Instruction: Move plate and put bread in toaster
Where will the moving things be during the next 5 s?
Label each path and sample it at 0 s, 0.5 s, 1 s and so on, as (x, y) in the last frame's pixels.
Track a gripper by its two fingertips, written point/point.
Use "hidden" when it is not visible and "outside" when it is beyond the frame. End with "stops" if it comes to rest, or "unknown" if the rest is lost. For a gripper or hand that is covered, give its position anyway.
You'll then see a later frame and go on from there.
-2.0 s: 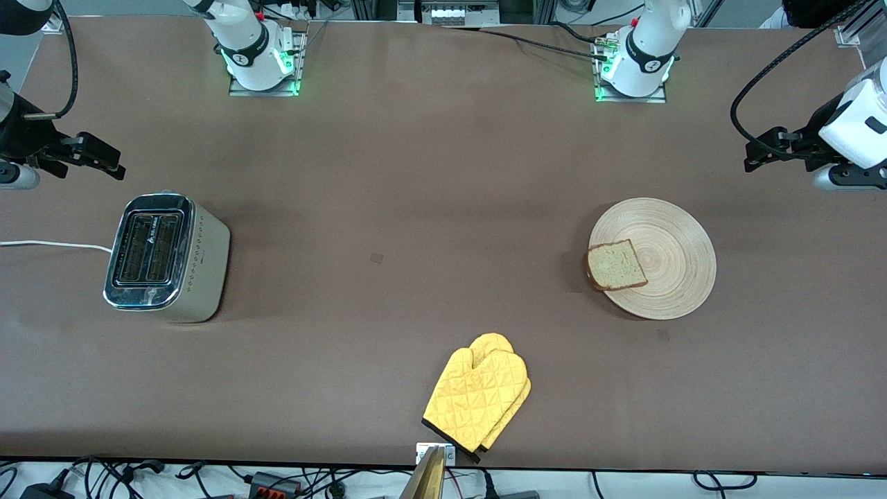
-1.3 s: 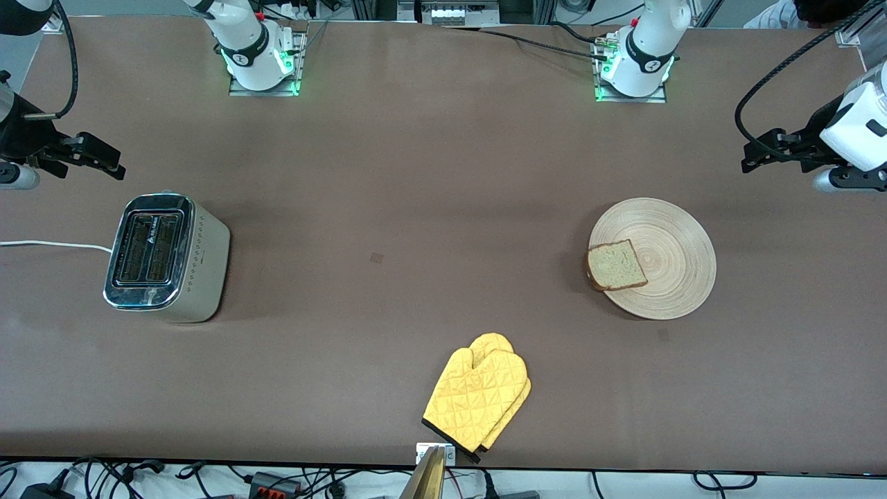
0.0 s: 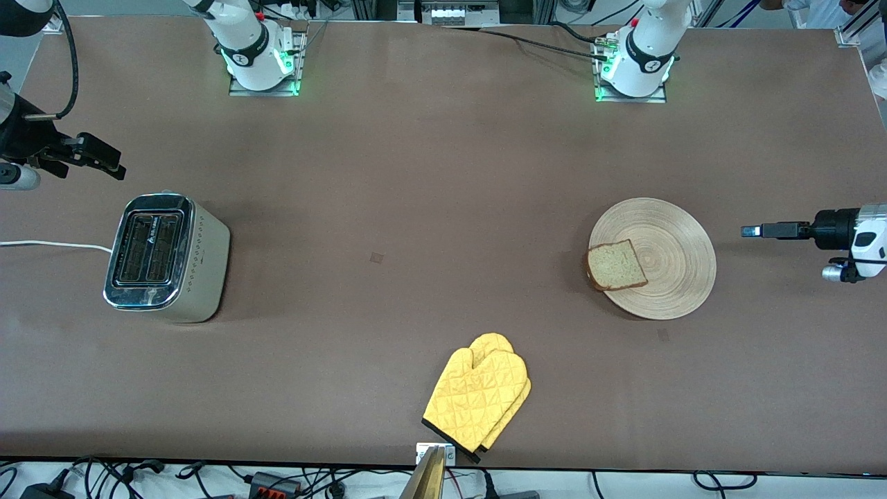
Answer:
round wooden plate: (651, 258) (651, 258) (651, 258) (651, 258) (647, 258) (634, 260) (601, 258) (548, 251) (494, 244) (454, 240) (435, 242)
slice of bread: (615, 265) (615, 265) (615, 265) (615, 265) (610, 266) (594, 270) (561, 268) (506, 259) (452, 250) (411, 245) (393, 248)
robot's left gripper: (742, 232)/(761, 232) (725, 245)/(740, 243) (707, 251)/(720, 250) (697, 251)/(710, 252) (686, 250)/(694, 253) (685, 249)/(686, 250) (657, 248)/(657, 249) (602, 247)/(603, 248) (531, 243)/(532, 244) (507, 236)/(508, 237) (485, 239)/(486, 240)
robot's right gripper: (68, 174)/(120, 176) (67, 173)/(120, 175) (67, 173)/(120, 175) (67, 173)/(120, 175) (68, 173)/(120, 175) (68, 173)/(120, 175) (77, 177)/(128, 179) (135, 205)/(182, 203) (187, 207)/(233, 208) (187, 209)/(232, 210) (205, 222)/(249, 222)

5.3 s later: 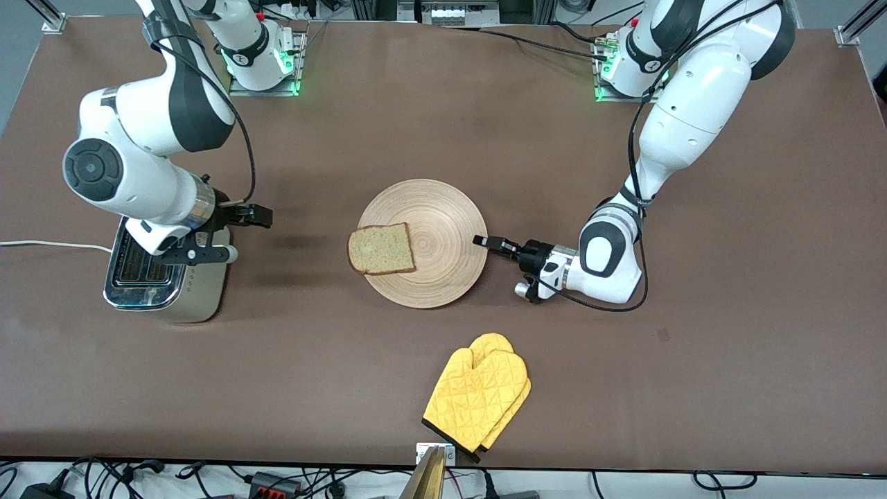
robot's left gripper: (472, 239)/(474, 240) (467, 235)/(469, 236) (463, 234)/(465, 235) (464, 235)/(467, 237) (500, 251)/(503, 254) (551, 254)/(554, 258) (608, 243)/(614, 248) (662, 236)/(683, 245) (736, 217)/(782, 229) (757, 218)/(806, 229) (764, 215)/(817, 218)
robot's right gripper: (223, 225)/(266, 224) (244, 230)/(284, 229) (274, 239)/(311, 238) (279, 240)/(316, 238) (307, 242)/(342, 241) (328, 244)/(361, 243) (340, 241)/(369, 239) (348, 242)/(364, 241) (355, 243)/(359, 243) stops

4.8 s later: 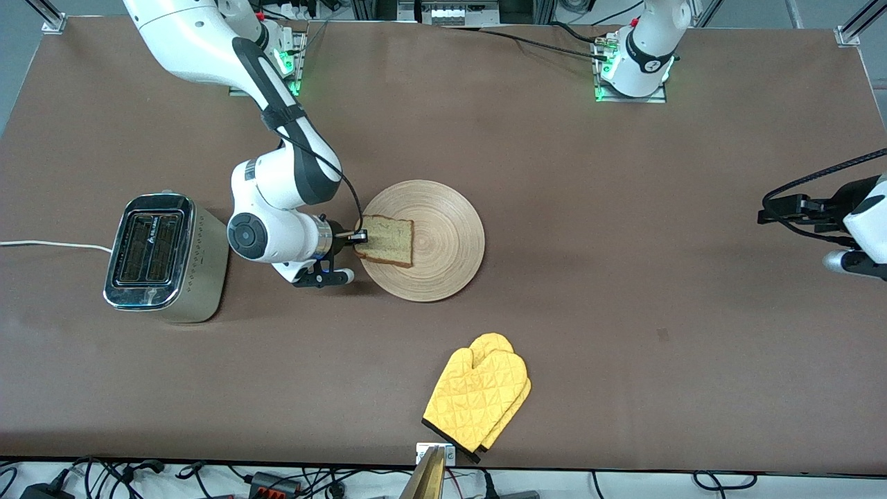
slice of bread: (384, 241) (369, 246) (315, 247) (258, 247) (179, 230) (155, 229) (148, 232) (148, 234) (150, 237) (152, 240) (152, 246)
robot's left gripper: (760, 218)/(812, 226) (751, 202)/(806, 200) (744, 195)/(799, 194) (743, 208)/(798, 206) (739, 184)/(792, 181) (747, 191)/(799, 187) (745, 191)/(797, 187) (746, 191)/(798, 187) (752, 190)/(805, 186) stops
robot's right gripper: (355, 240)/(358, 240) (339, 248)/(342, 248) (319, 244)/(323, 244) (229, 240)/(233, 240) (144, 221)/(149, 221) (122, 218)/(127, 219) (109, 221)/(114, 222) (116, 223)/(121, 224) (119, 229)/(124, 229) (121, 236)/(126, 236) (120, 243)/(125, 243)

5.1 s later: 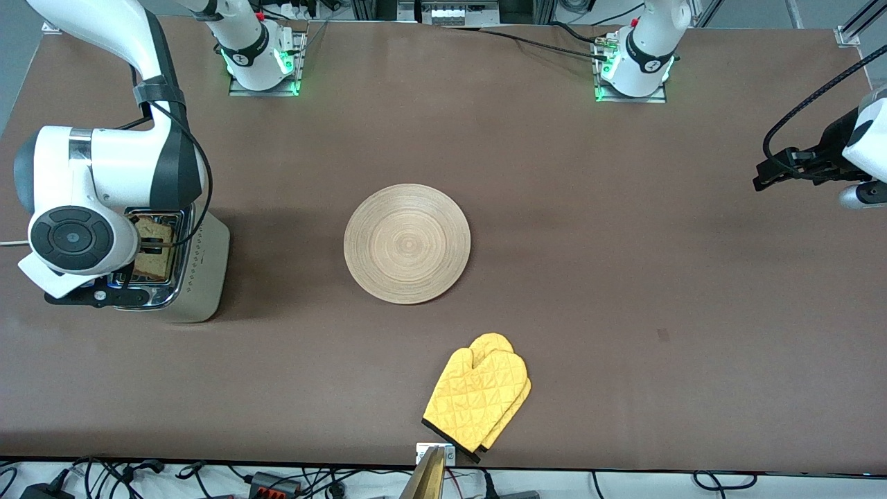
robot's right gripper: (120, 243)/(125, 244) (136, 239)/(140, 240) (146, 238)/(151, 238) (141, 235)/(159, 238) (107, 238)/(157, 246) (87, 240)/(137, 249) (78, 236)/(128, 244) (43, 240)/(97, 246) (53, 211)/(107, 216) (70, 176)/(122, 178) (69, 178)/(121, 179)

